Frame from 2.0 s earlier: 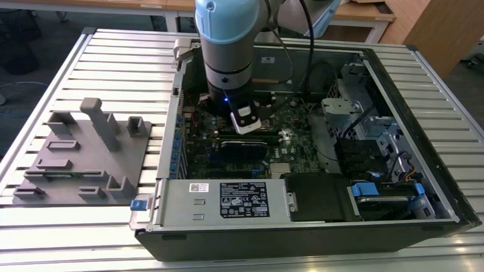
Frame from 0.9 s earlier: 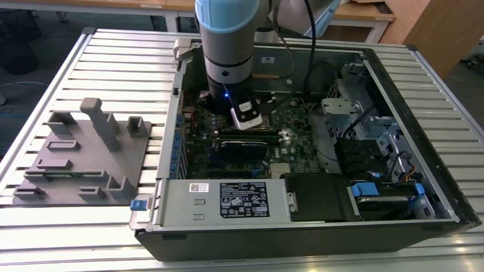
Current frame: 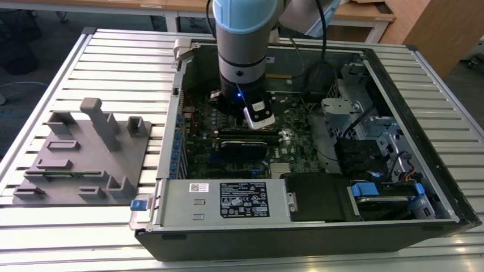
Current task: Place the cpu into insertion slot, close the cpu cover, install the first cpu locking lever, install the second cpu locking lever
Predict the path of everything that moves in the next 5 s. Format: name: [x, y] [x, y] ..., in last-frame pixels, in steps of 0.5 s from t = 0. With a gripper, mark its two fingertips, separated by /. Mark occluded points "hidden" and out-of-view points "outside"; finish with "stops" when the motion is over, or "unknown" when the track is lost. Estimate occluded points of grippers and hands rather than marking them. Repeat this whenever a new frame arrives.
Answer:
gripper: [242, 126]/[242, 126] [244, 125]/[244, 125] [245, 123]/[245, 123] [246, 120]/[245, 120] [249, 119]/[249, 119] [253, 119]/[253, 119] stops

